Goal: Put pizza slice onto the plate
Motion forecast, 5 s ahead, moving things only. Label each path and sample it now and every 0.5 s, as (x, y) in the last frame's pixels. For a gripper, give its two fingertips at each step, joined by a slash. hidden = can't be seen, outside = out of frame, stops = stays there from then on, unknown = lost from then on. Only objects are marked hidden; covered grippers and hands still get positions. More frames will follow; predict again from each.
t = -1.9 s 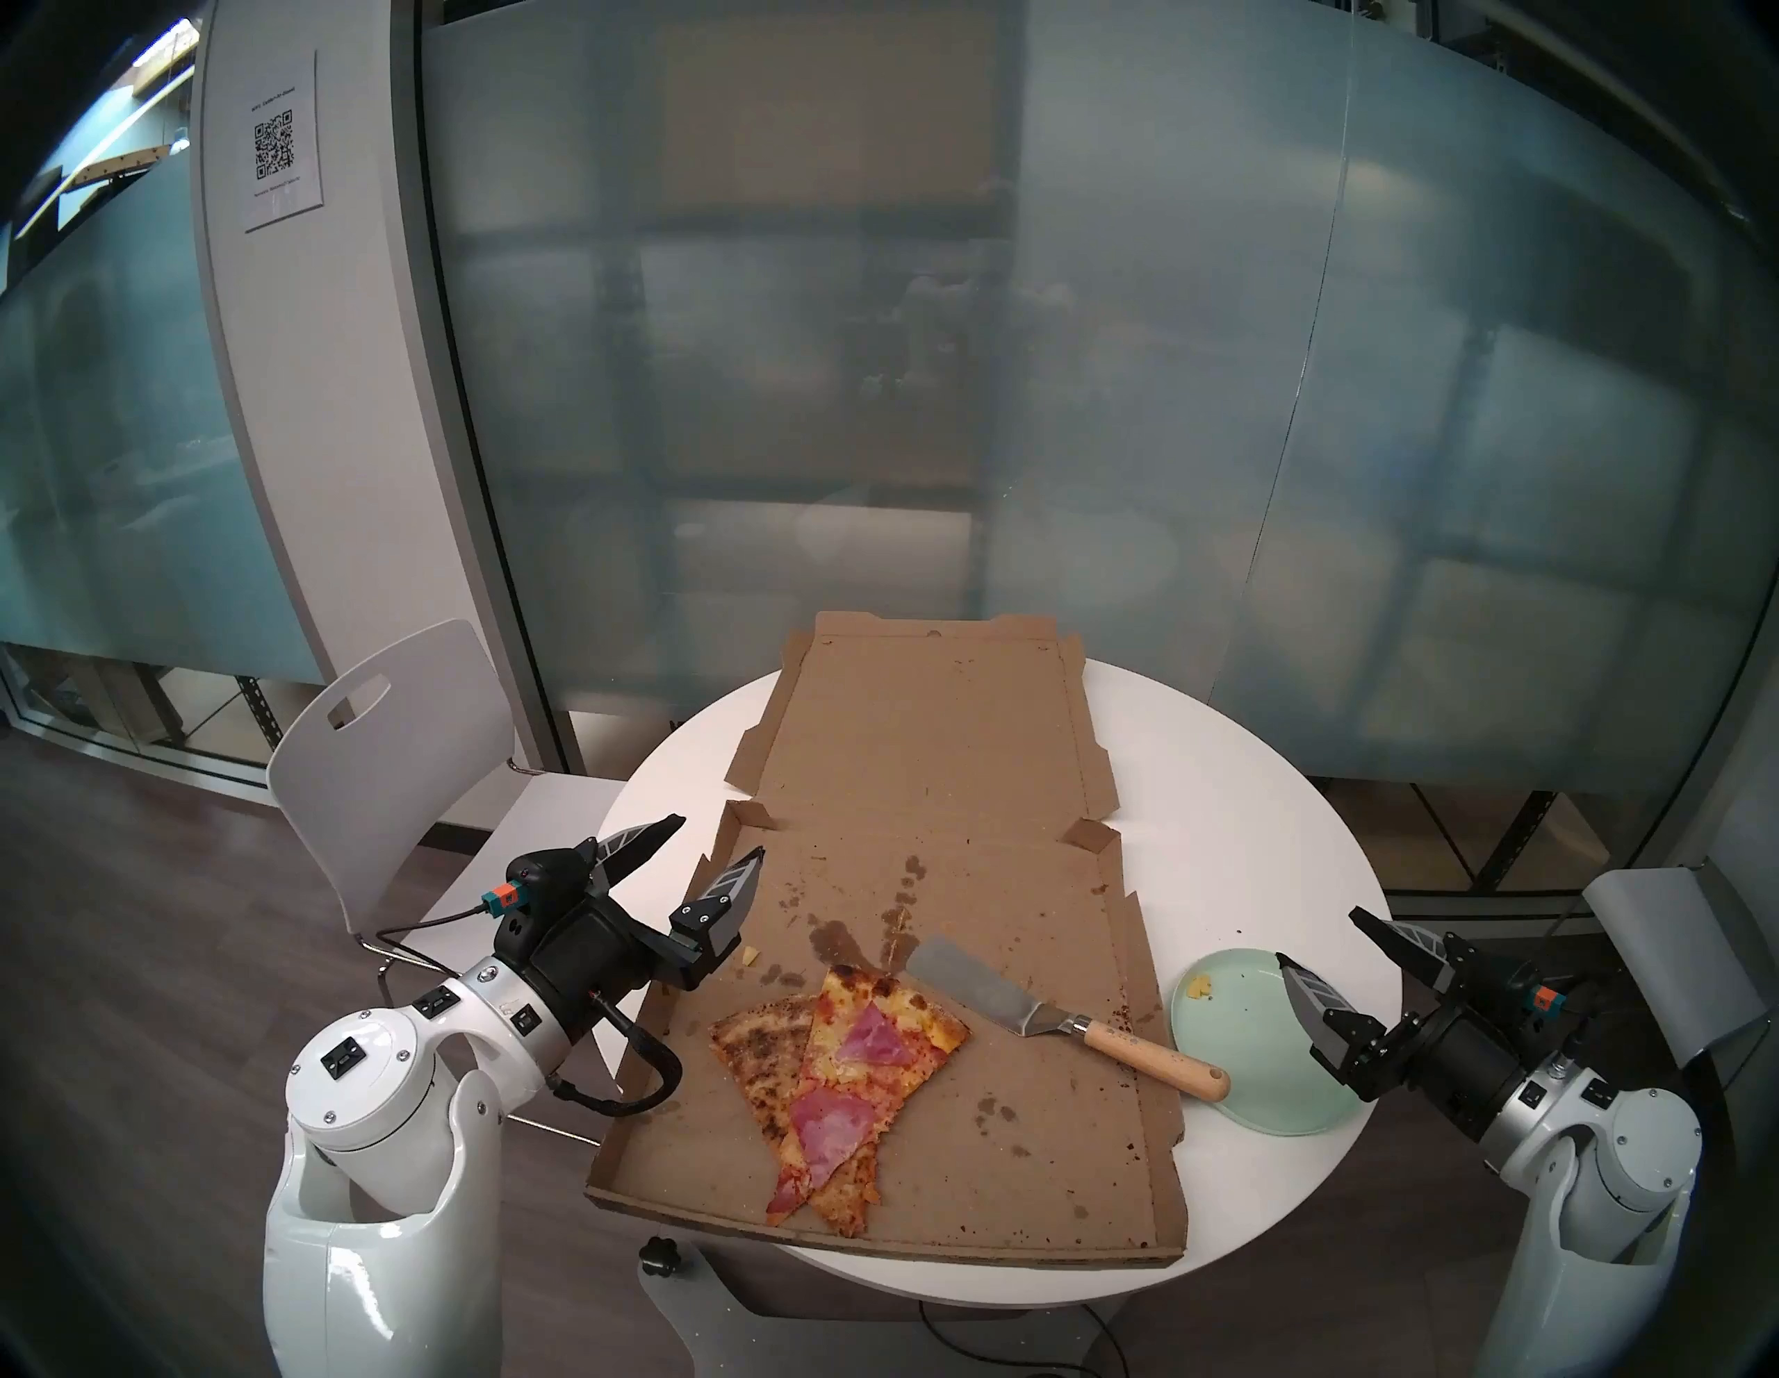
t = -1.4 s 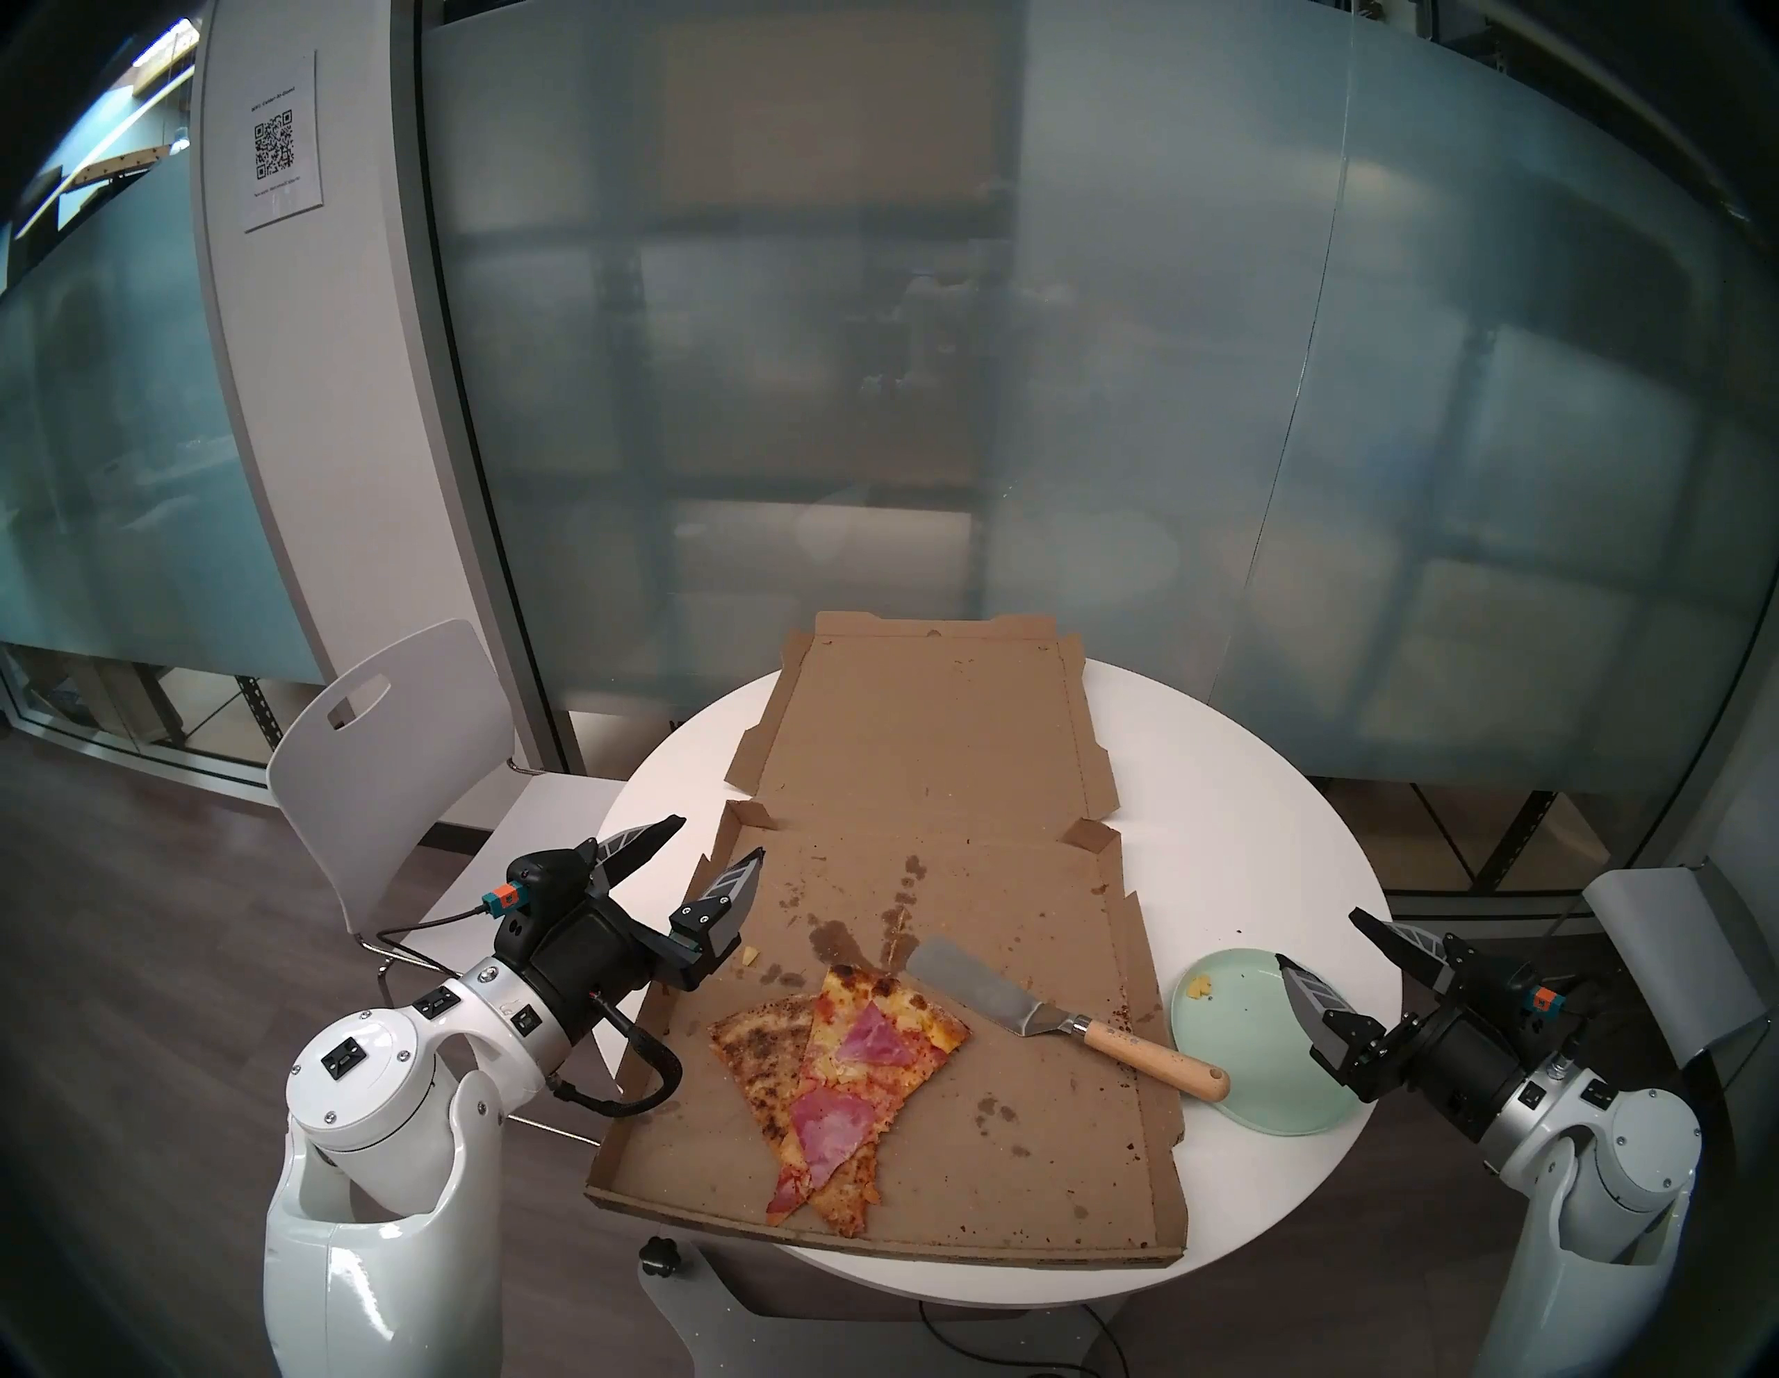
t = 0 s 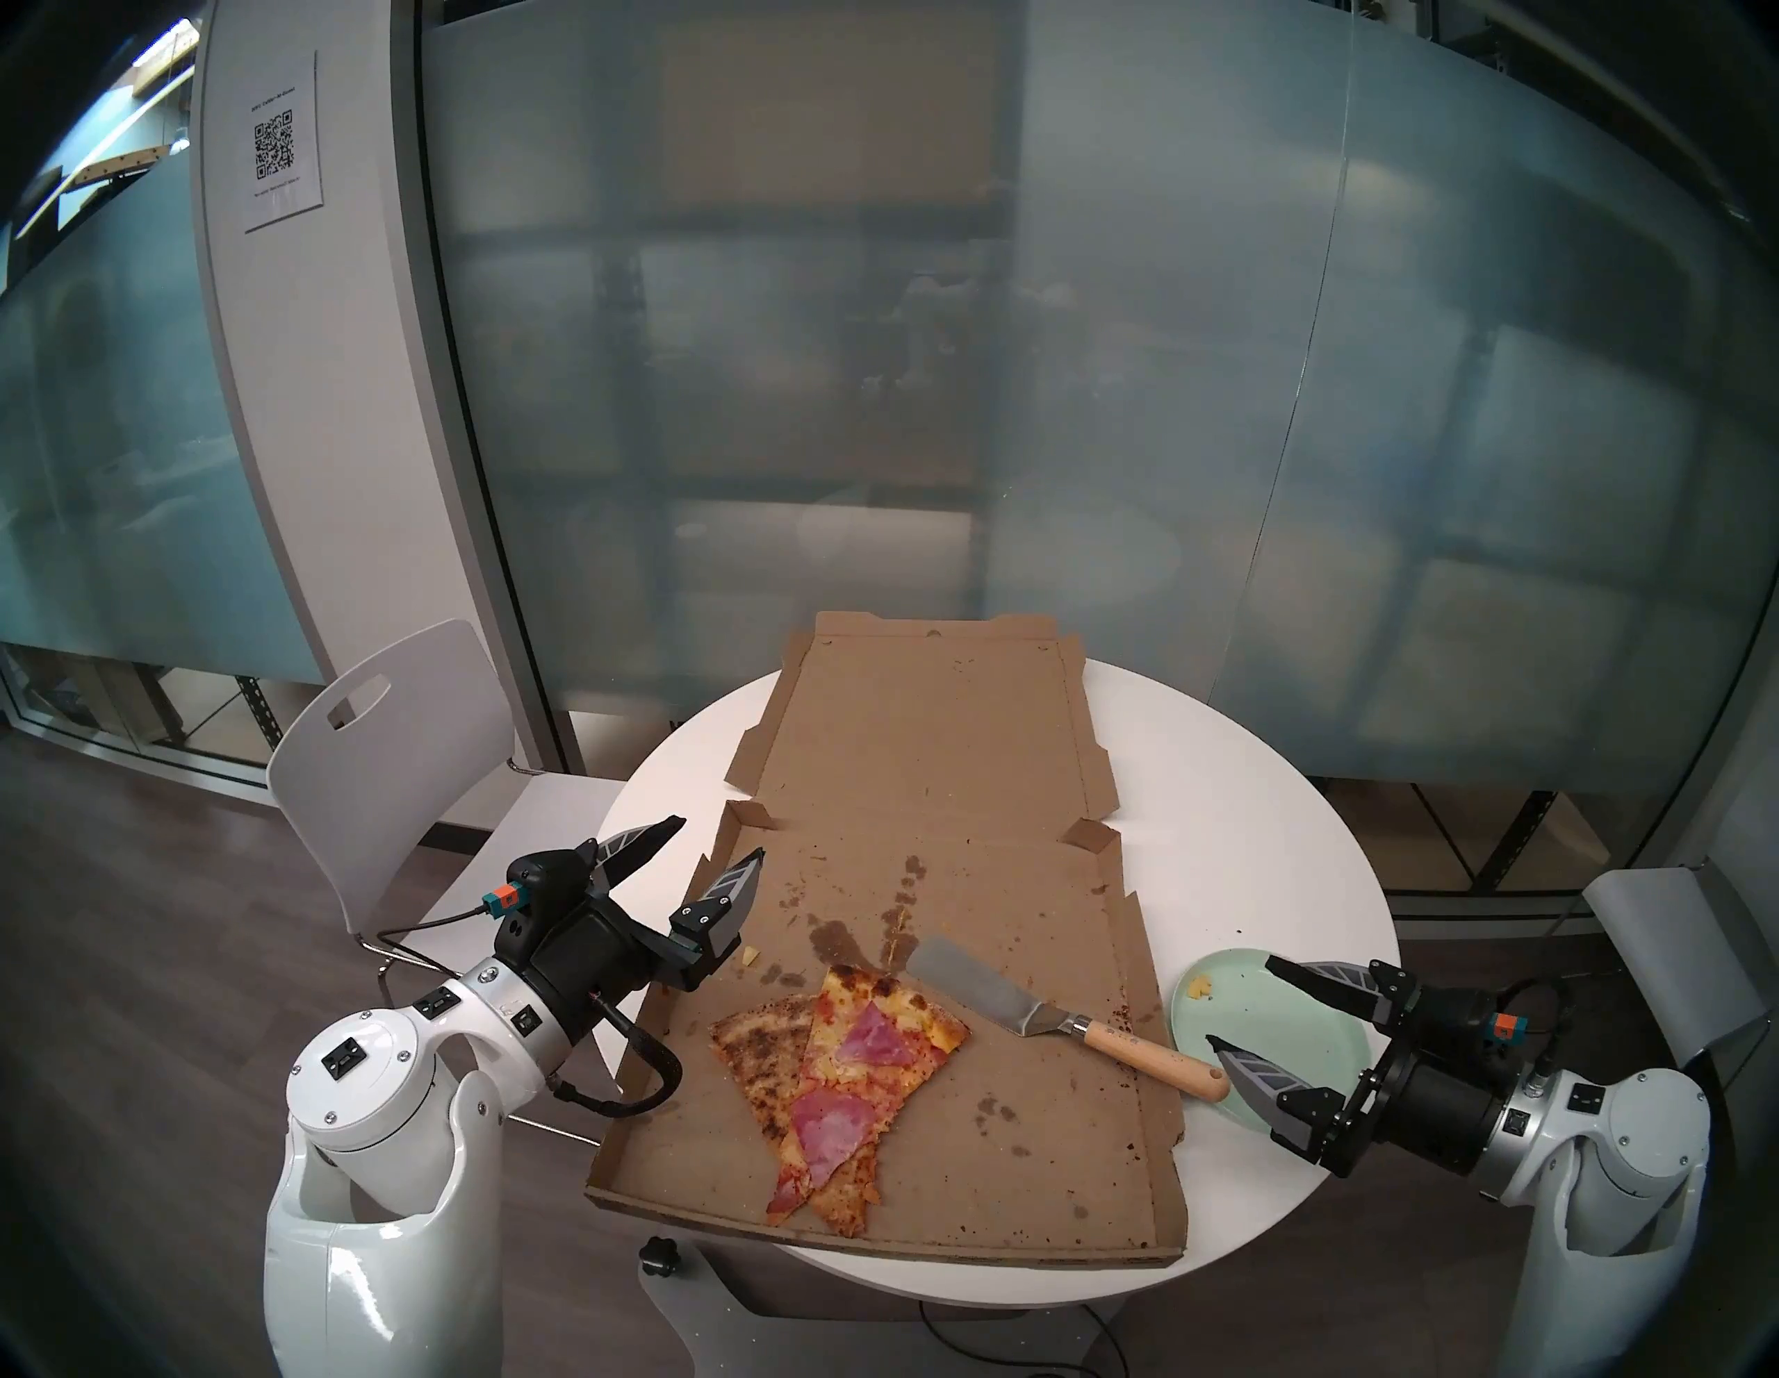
robot's right gripper: (1267, 970)/(1211, 1039) (1227, 978)/(1175, 1055) (1194, 998)/(1148, 1076) (1180, 1009)/(1140, 1090) (1157, 1014)/(1124, 1096) (1142, 1013)/(1112, 1095) (1136, 1010)/(1111, 1087) (1132, 1015)/(1112, 1087) (1124, 1015)/(1108, 1081) (1122, 1028)/(1114, 1063) (1131, 1017)/(1127, 1035)

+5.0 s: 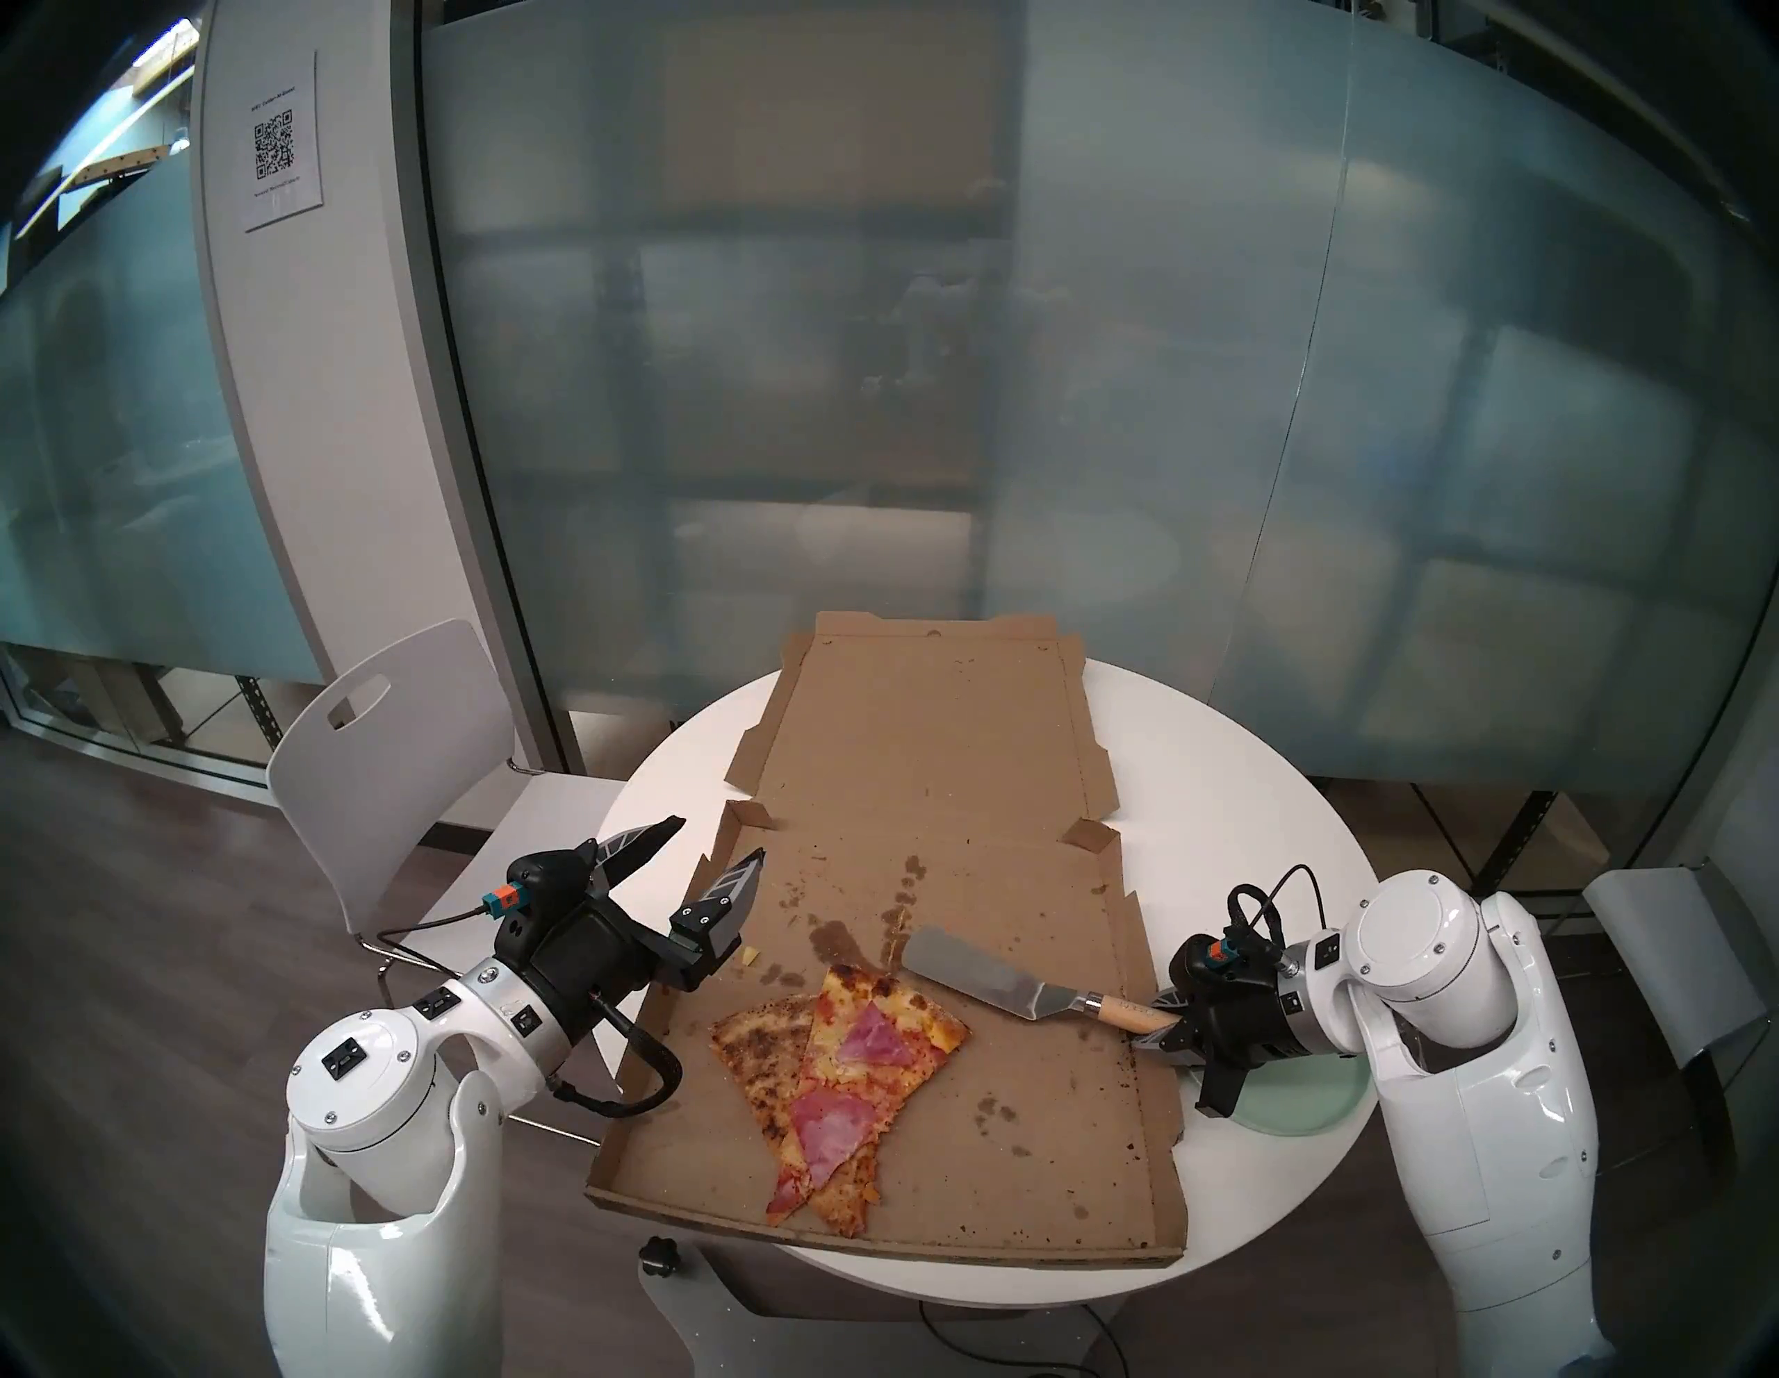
metal spatula with wooden handle: (1054, 997) (1048, 1003) (1035, 1006) (1027, 1007) (1027, 1027) (1021, 1045) (1009, 1055) (1010, 1072) (1015, 1094) (1010, 1106) (1002, 1104)
ham pizza slice: (859, 1081) (859, 1081) (859, 1081) (859, 1081) (852, 1087) (847, 1098) (846, 1110) (846, 1121) (846, 1136) stops
robot's left gripper: (681, 821)/(758, 849) (681, 821)/(758, 849) (681, 821)/(758, 849) (681, 821)/(758, 849) (681, 821)/(758, 849) (681, 821)/(758, 849) (676, 851)/(749, 883) (606, 919)/(670, 959) (625, 1006)/(678, 1055) (627, 1078)/(674, 1132) (638, 1129)/(676, 1171)
robot's right gripper: (1131, 1017)/(1127, 1035) (1128, 1023)/(1124, 1042) (1110, 1024)/(1105, 1043) (1098, 1025)/(1093, 1043) (1107, 1048)/(1102, 1066) (1103, 1072)/(1098, 1091) (1088, 1073)/(1083, 1092) (1091, 1092)/(1087, 1112) (1103, 1110)/(1101, 1132) stops

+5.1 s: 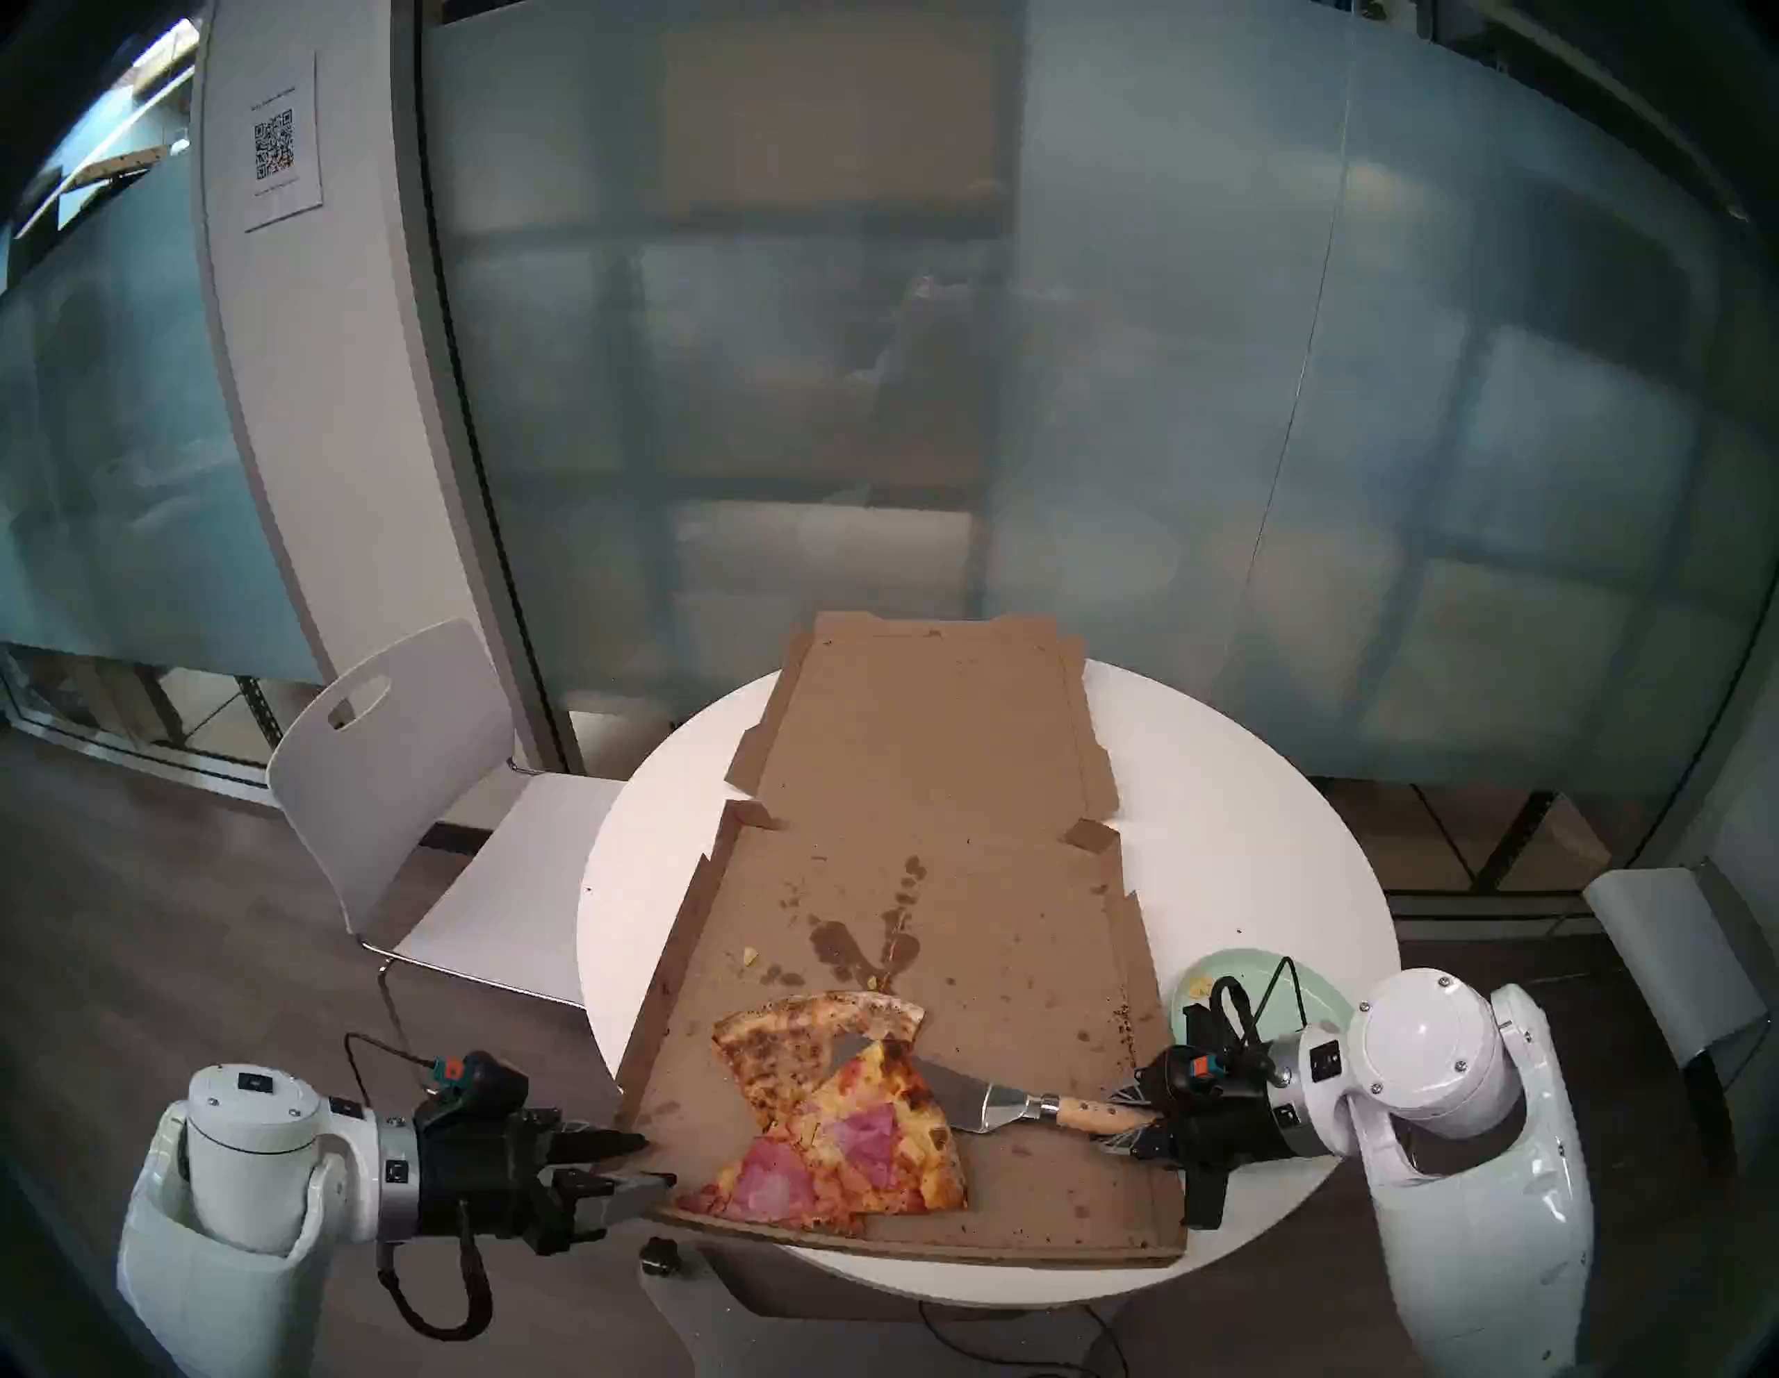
metal spatula with wooden handle: (1001, 1103) (1012, 1100) (1013, 1103) (1014, 1105) (1017, 1109) (1018, 1114) (1009, 1130) (1000, 1146) (988, 1164) (968, 1176) (957, 1139)
ham pizza slice: (840, 1147) (845, 1145) (830, 1145) (815, 1145) (809, 1147) (806, 1152) (807, 1161) (808, 1171) (807, 1184) (798, 1197) (798, 1137)
open cardboard pizza box: (909, 961) (915, 959) (907, 960) (899, 961) (898, 961) (899, 962) (905, 966) (910, 969) (918, 978) (932, 1003) (934, 1003)
robot's left gripper: (643, 1139)/(675, 1173) (644, 1127)/(670, 1153) (622, 1117)/(647, 1141) (615, 1093)/(647, 1121) (602, 1097)/(639, 1127) (604, 1101)/(638, 1129) (600, 1101)/(632, 1128) (616, 1112)/(641, 1133) stops
robot's right gripper: (1089, 1110)/(1087, 1131) (1099, 1105)/(1097, 1126) (1103, 1108)/(1101, 1129) (1101, 1113)/(1099, 1134) (1099, 1117)/(1097, 1138) (1104, 1119)/(1102, 1140) (1104, 1120)/(1102, 1141) (1082, 1136)/(1082, 1158) (1075, 1160)/(1077, 1183) (1056, 1176)/(1058, 1200) (1044, 1140)/(1043, 1162)

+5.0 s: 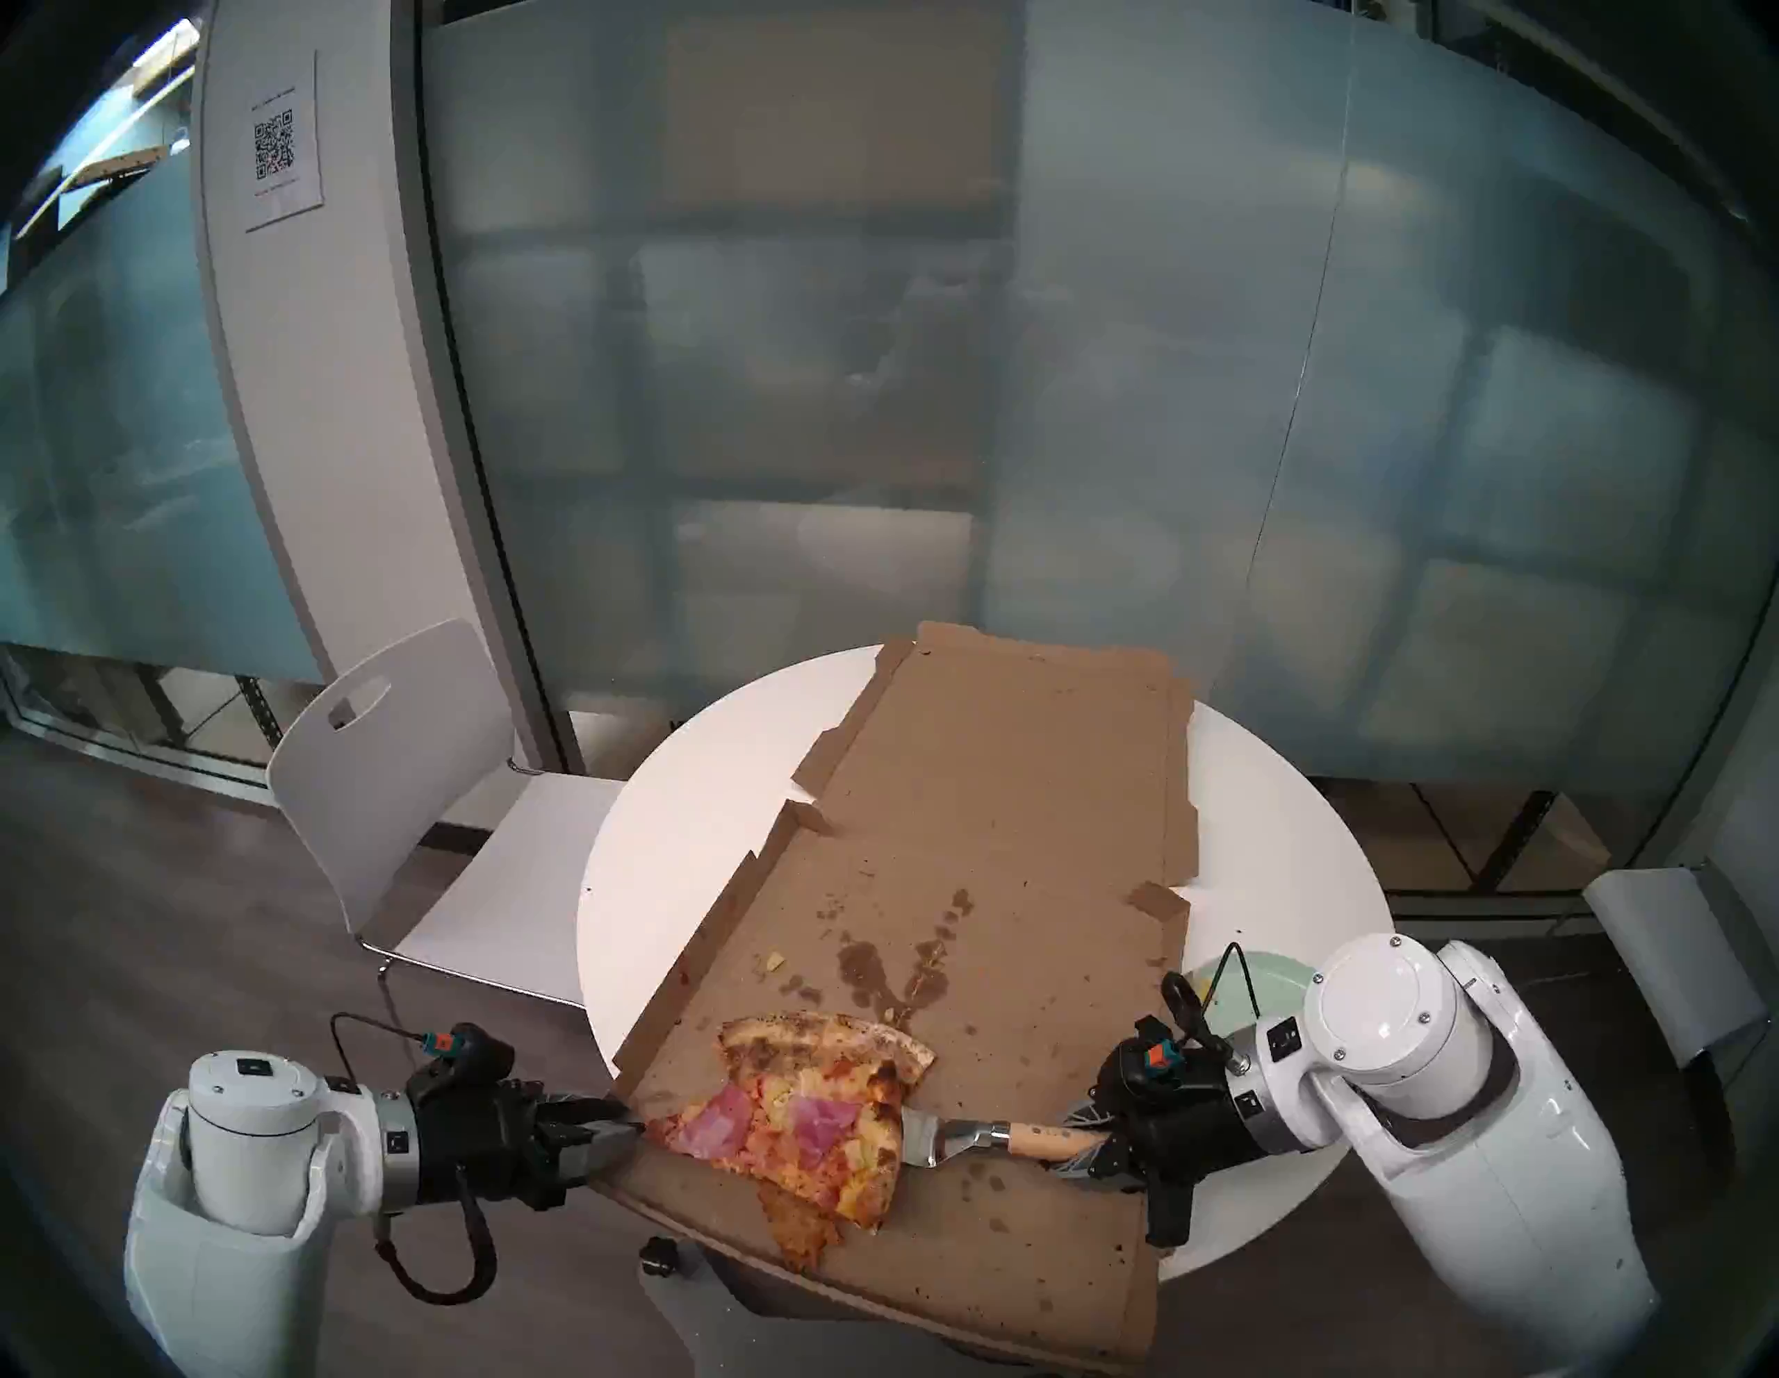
metal spatula with wooden handle: (956, 1136) (963, 1149) (984, 1136) (1026, 1089) (1111, 1039) (1213, 1009) (1318, 1009) (1402, 1018) (1462, 1043) (1485, 1065) (1477, 1081)
ham pizza slice: (798, 1134) (796, 1155) (811, 1143) (846, 1074) (937, 1008) (1036, 960) (1144, 944) (1250, 943) (1315, 963) (1350, 994) (1348, 1014)
robot's left gripper: (620, 1103)/(645, 1124) (595, 1073)/(625, 1096) (562, 1024)/(605, 1053) (540, 953)/(597, 991) (584, 875)/(643, 915) (646, 808)/(709, 847) (691, 779)/(757, 816) (705, 784)/(770, 820) (717, 781)/(781, 819) stops
robot's right gripper: (1044, 1141)/(1043, 1163) (1049, 1149)/(1050, 1172) (1068, 1137)/(1069, 1161) (1106, 1097)/(1106, 1120) (1184, 1056)/(1182, 1078) (1283, 1038)/(1280, 1059) (1381, 1051)/(1376, 1071) (1462, 1069)/(1455, 1087) (1510, 1091)/(1502, 1108) (1533, 1111)/(1525, 1126) (1518, 1122)/(1510, 1137)

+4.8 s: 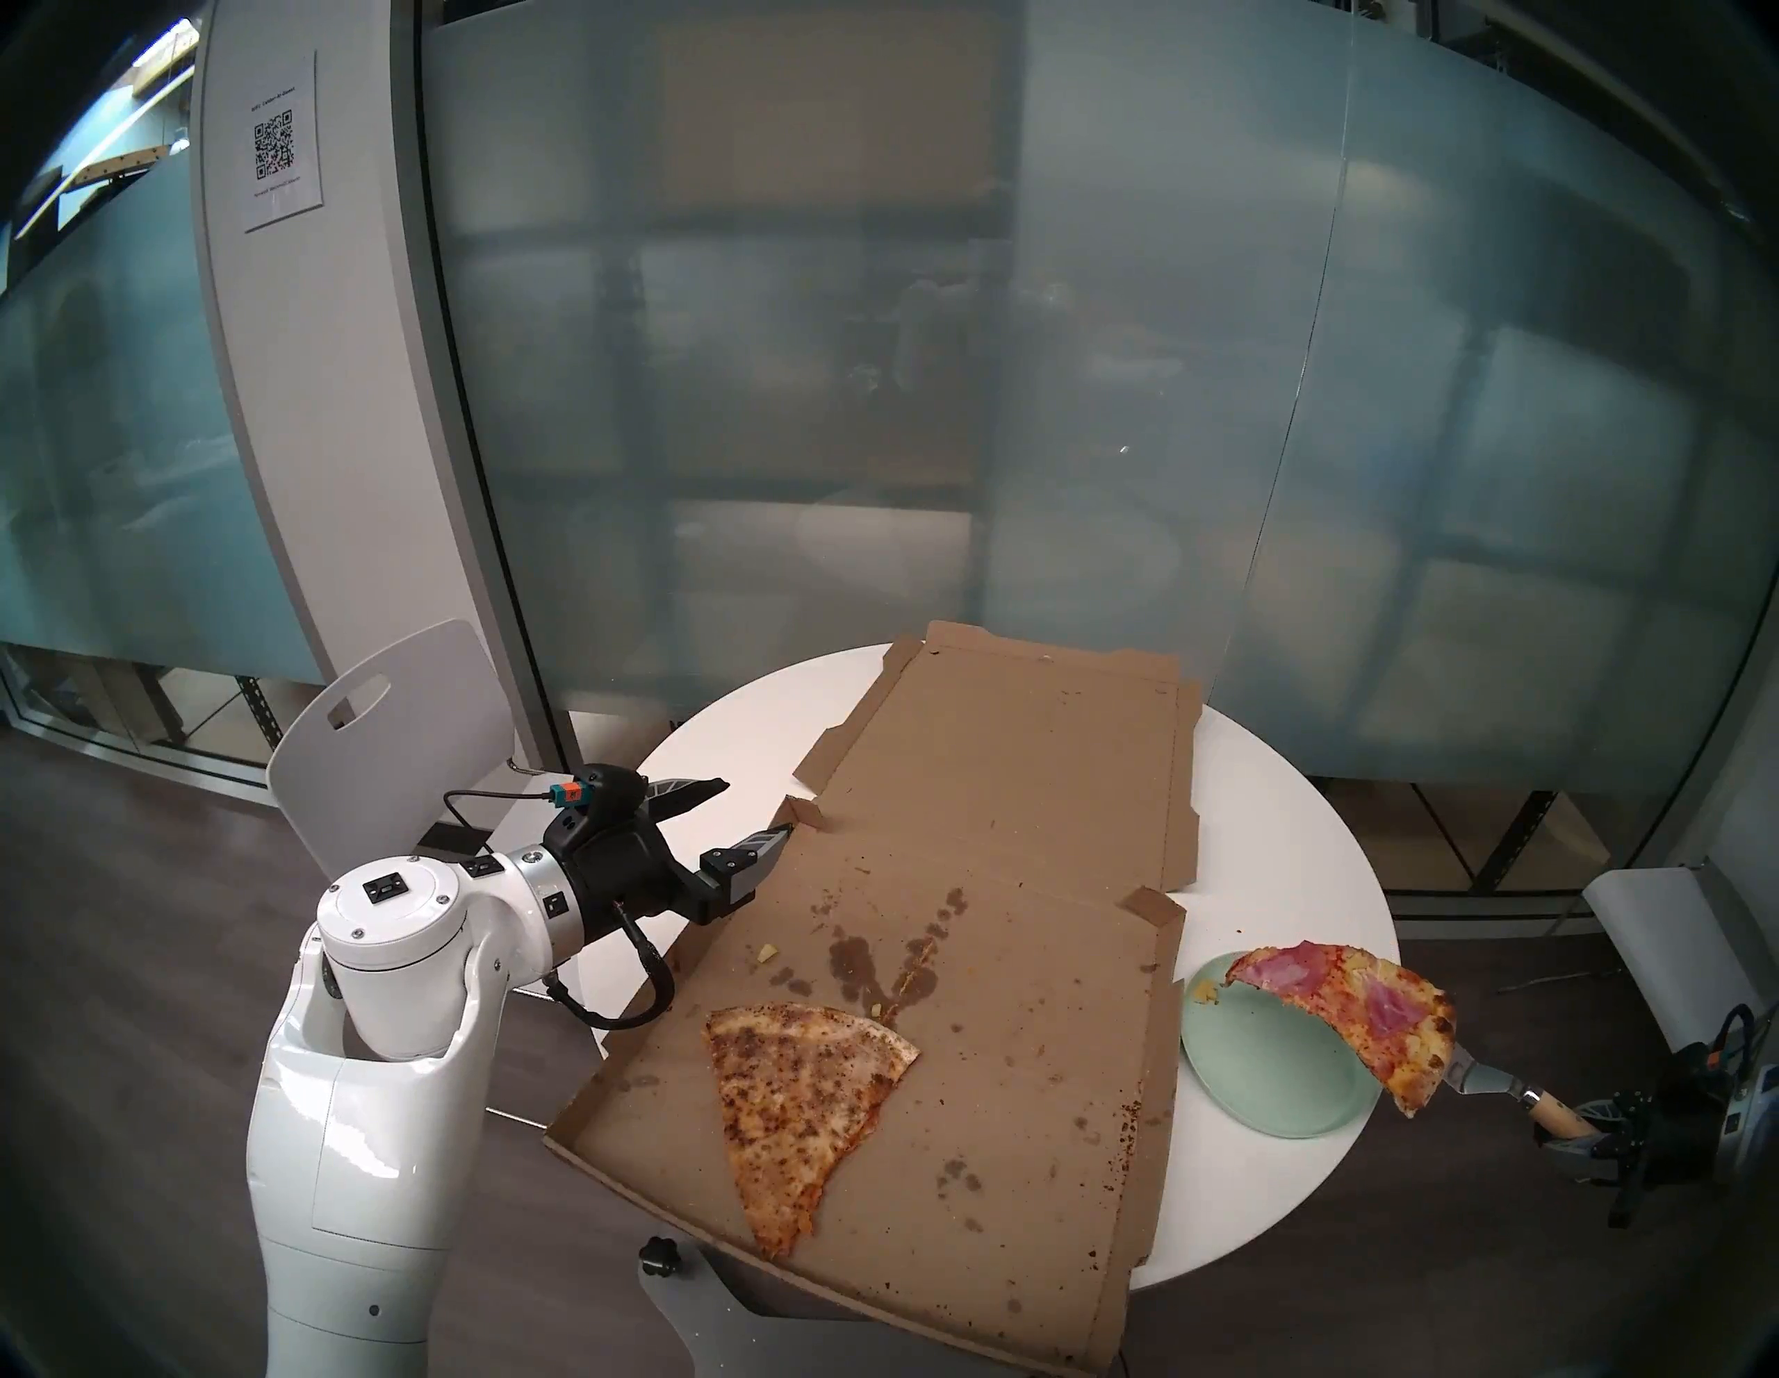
metal spatula with wooden handle: (1490, 1078) (1462, 1084) (1457, 1085) (1451, 1082) (1443, 1072) (1437, 1055) (1435, 1012) (1420, 981) (1406, 986) (1377, 995) (1343, 1003)
ham pizza slice: (1359, 1009) (1334, 1020) (1326, 1025) (1317, 1030) (1308, 1035) (1299, 1043) (1292, 1063) stops
robot's right gripper: (1527, 1122)/(1519, 1137) (1507, 1126)/(1499, 1141) (1500, 1126)/(1492, 1140) (1502, 1121)/(1494, 1136) (1497, 1115)/(1488, 1132) (1499, 1091)/(1491, 1108) (1508, 1065)/(1499, 1081) (1495, 1044)/(1486, 1059) (1481, 1052)/(1473, 1068) (1462, 1059)/(1454, 1075) (1423, 1063)/(1415, 1080)

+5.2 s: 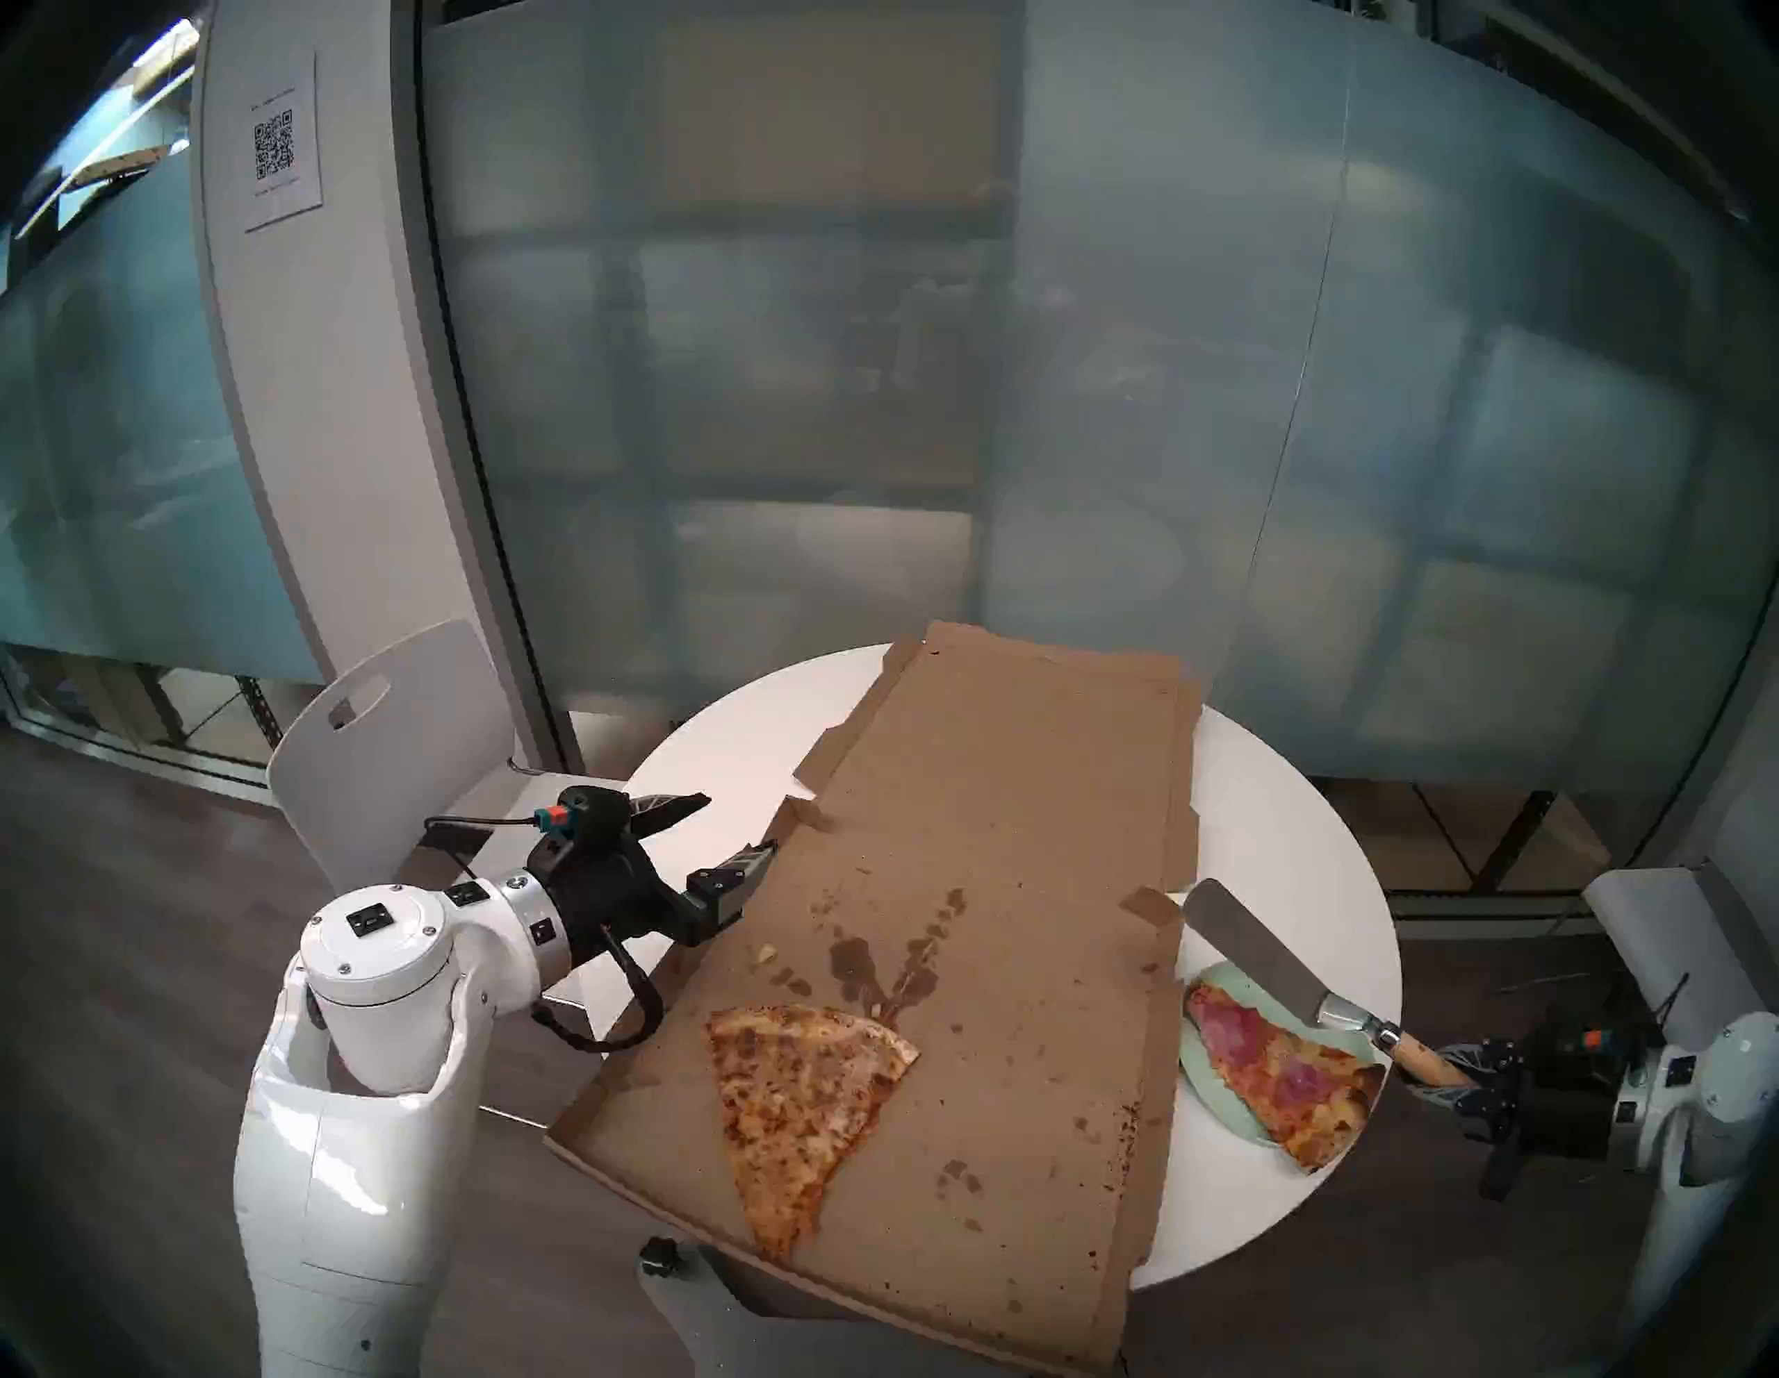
metal spatula with wooden handle: (1326, 1006) (1276, 1014) (1231, 1036) (1187, 1050) (1145, 1061) (1101, 1067) (1047, 1067) (1020, 1077) (998, 1090) (981, 1100) (980, 1100)
robot's right gripper: (1403, 1064)/(1395, 1080) (1358, 1070)/(1350, 1087) (1313, 1087)/(1306, 1105) (1273, 1098)/(1266, 1117) (1231, 1104)/(1225, 1123) (1187, 1107)/(1180, 1126) (1133, 1103)/(1127, 1122) (1076, 1099)/(1070, 1118) (1062, 1111)/(1058, 1130) (1073, 1120)/(1069, 1139) (1073, 1112)/(1067, 1142)

